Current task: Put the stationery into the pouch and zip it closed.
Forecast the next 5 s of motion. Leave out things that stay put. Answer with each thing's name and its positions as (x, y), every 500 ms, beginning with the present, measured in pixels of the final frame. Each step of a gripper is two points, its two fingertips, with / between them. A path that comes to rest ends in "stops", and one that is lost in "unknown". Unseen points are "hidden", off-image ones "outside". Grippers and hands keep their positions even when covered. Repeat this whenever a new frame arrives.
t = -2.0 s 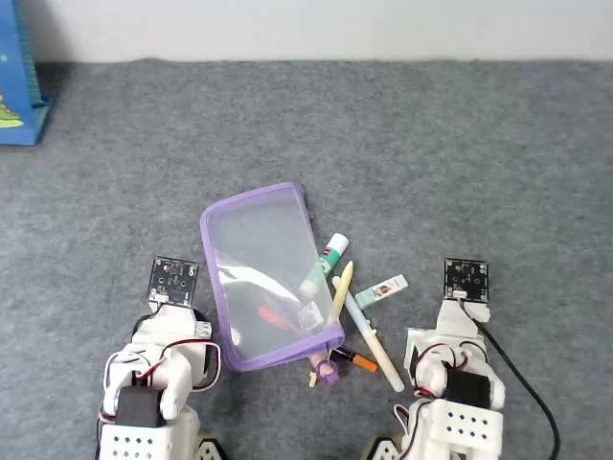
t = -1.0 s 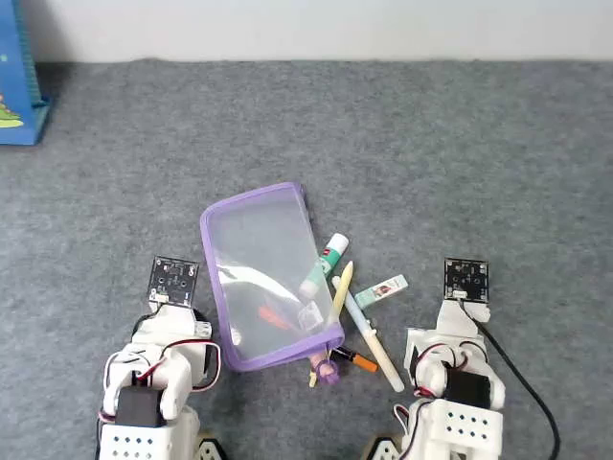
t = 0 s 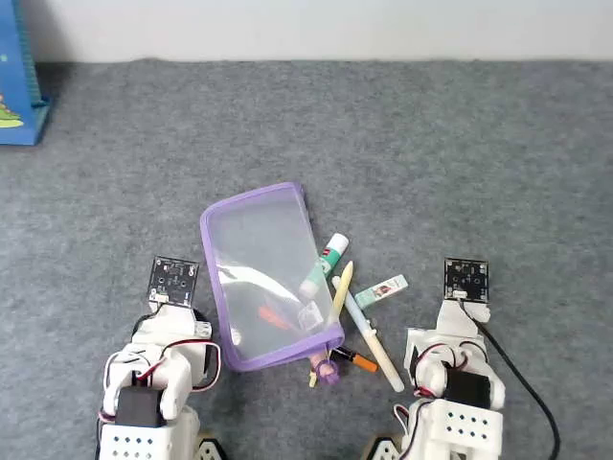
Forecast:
purple-trimmed mesh pouch: (270, 277) (270, 277) (270, 277) (270, 277) (270, 277) (266, 269) (267, 255) (268, 241) (268, 232) (265, 227) (259, 220)
yellow pen: (331, 323) (331, 323) (331, 323) (331, 323) (331, 323) (331, 323) (332, 324) (333, 324) (340, 326) (348, 328) (347, 328)
right gripper: (450, 333)/(458, 333) (446, 333)/(454, 333) (443, 338)/(451, 338) (441, 328)/(455, 327) (366, 329)/(390, 317) (334, 325)/(365, 308) (330, 316)/(362, 300) (331, 306)/(362, 292) (336, 299)/(362, 289) (340, 290)/(357, 283) (334, 278)/(347, 272)

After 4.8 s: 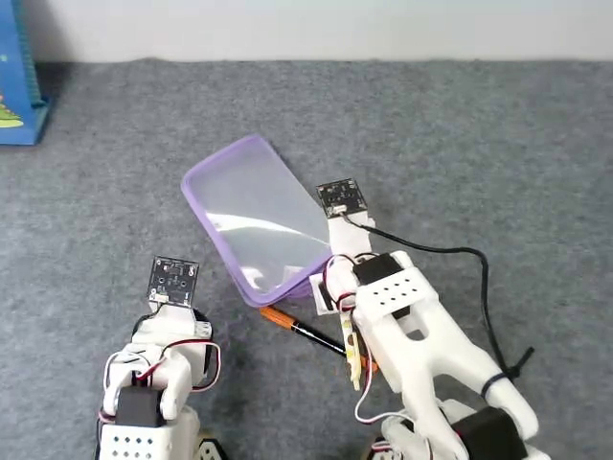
purple-trimmed mesh pouch: (261, 220) (256, 219) (251, 218) (246, 217) (257, 206) (257, 206) (257, 206) (252, 200) (255, 199) (291, 205) (321, 214)
yellow pen: (347, 328) (347, 328) (347, 328) (347, 328) (347, 328) (347, 328) (347, 328) (316, 322) stops
right gripper: (337, 279)/(351, 273) (329, 277)/(342, 271) (321, 276)/(333, 269) (313, 274)/(325, 267) (361, 265)/(391, 263) (343, 273)/(377, 266) (335, 259)/(371, 253) (329, 264)/(356, 257) (347, 267)/(356, 264) (397, 247)/(407, 245) (409, 215)/(419, 211)

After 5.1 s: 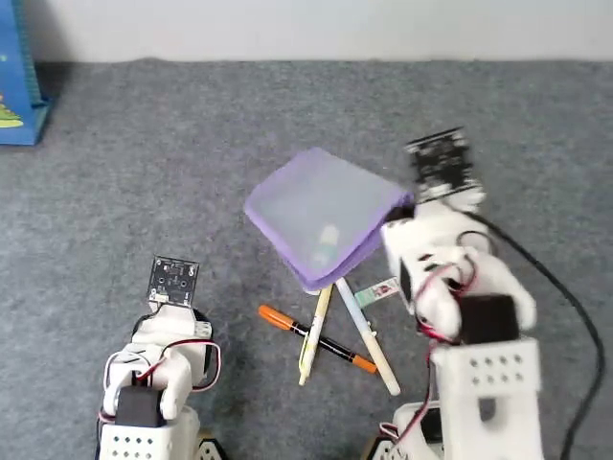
purple-trimmed mesh pouch: (327, 217) (303, 230) (303, 230) (300, 230) (297, 230) (294, 229) (301, 233) (314, 236) (346, 213) (378, 191) (360, 210)
left gripper: (175, 328)/(183, 330) (175, 328)/(183, 330) (175, 328)/(183, 330) (175, 328)/(183, 330) (175, 328)/(183, 330) (175, 328)/(183, 330) (178, 328)/(186, 330) (188, 326)/(196, 328) (175, 316)/(184, 317) (163, 306)/(171, 306) (150, 282)/(175, 277)
right gripper: (410, 208)/(420, 204) (389, 279)/(406, 267) (367, 295)/(392, 278) (353, 301)/(380, 282) (344, 300)/(371, 282) (359, 289)/(369, 282) (393, 277)/(402, 270) (401, 267)/(412, 260) (427, 201)/(448, 191) (453, 135)/(484, 123) (385, 177)/(411, 153)

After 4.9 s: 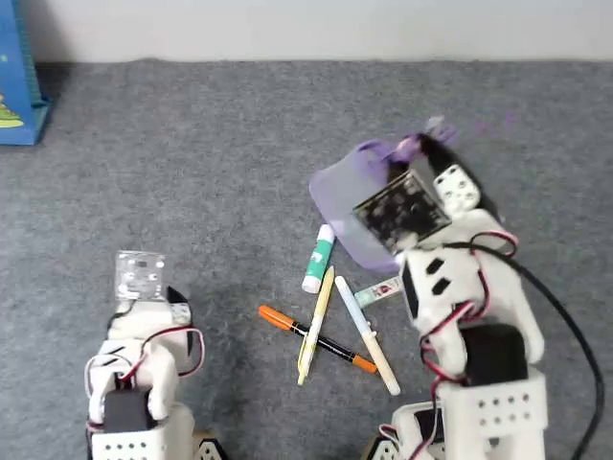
purple-trimmed mesh pouch: (366, 203) (338, 240) (334, 264) (332, 264) (333, 264) (347, 264) (330, 256) (353, 258) (367, 261) stops
left gripper: (153, 288)/(170, 287) (135, 254)/(198, 240) (203, 259)/(271, 272) (199, 264)/(274, 289) (234, 266)/(303, 301) (245, 257)/(295, 277) (249, 269)/(262, 275) (249, 278)/(269, 291) (258, 280)/(292, 305) (273, 280)/(319, 314) (288, 279)/(346, 324)
right gripper: (393, 158)/(420, 134) (355, 253)/(377, 227) (349, 295)/(364, 278) (340, 303)/(351, 287) (340, 301)/(351, 287) (334, 312)/(342, 302) (344, 311)/(353, 298) (369, 316)/(379, 303) (381, 319)/(391, 306) stops

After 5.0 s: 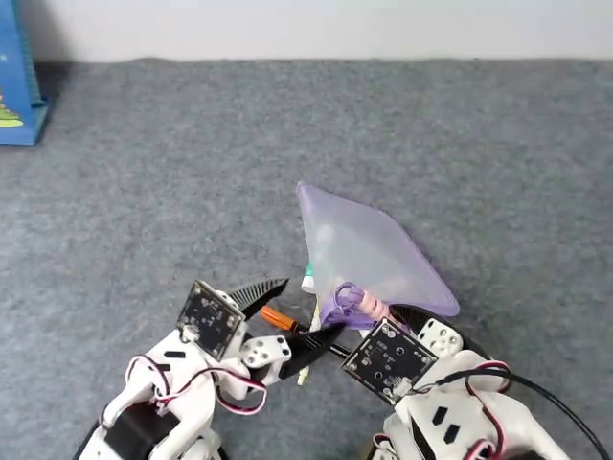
purple-trimmed mesh pouch: (367, 261) (359, 249) (351, 246) (334, 252) (329, 257) (342, 259) (321, 253) (270, 253) (244, 269) (244, 267) (244, 260)
left gripper: (288, 279)/(346, 324) (291, 275)/(319, 299) (280, 265)/(288, 274) (246, 263)/(252, 267) (235, 273)/(253, 285) (256, 278)/(279, 298) (241, 274)/(248, 283) (196, 268)/(204, 273) (175, 273)/(182, 276) (173, 265)/(179, 268) (171, 254)/(177, 257)
right gripper: (381, 319)/(391, 306) (376, 329)/(385, 317) (387, 335)/(398, 323) (423, 332)/(434, 323) (444, 329)/(454, 325) (444, 329)/(454, 325) (445, 329)/(454, 325) (445, 329)/(455, 325) (441, 329)/(450, 325) (434, 324)/(447, 321) (422, 312)/(442, 312)

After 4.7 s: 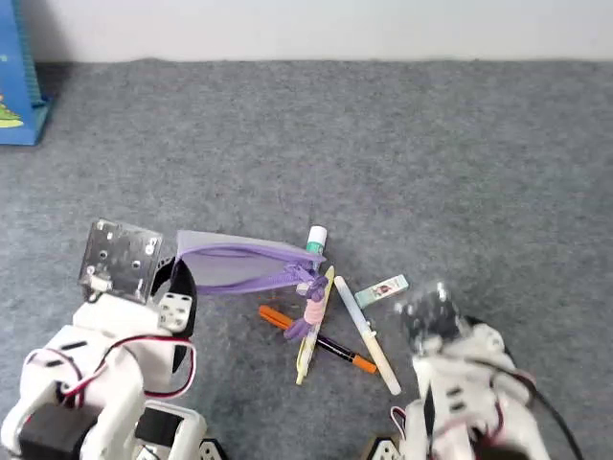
purple-trimmed mesh pouch: (246, 262) (242, 258) (237, 255) stops
mint green eraser: (381, 290) (381, 290) (381, 290) (385, 295) (395, 306) hidden hidden hidden (370, 255) (291, 244) (243, 241)
left gripper: (174, 257)/(181, 260) (168, 252)/(175, 255) (163, 247)/(169, 249) stops
right gripper: (432, 321)/(447, 317) (416, 306)/(438, 308) (400, 291)/(428, 300) (392, 285)/(420, 300) (396, 294)/(415, 314) (408, 293)/(423, 310) (422, 289)/(435, 302) (436, 286)/(446, 293) (358, 265)/(383, 257) (281, 254)/(308, 237) (234, 255)/(259, 235)

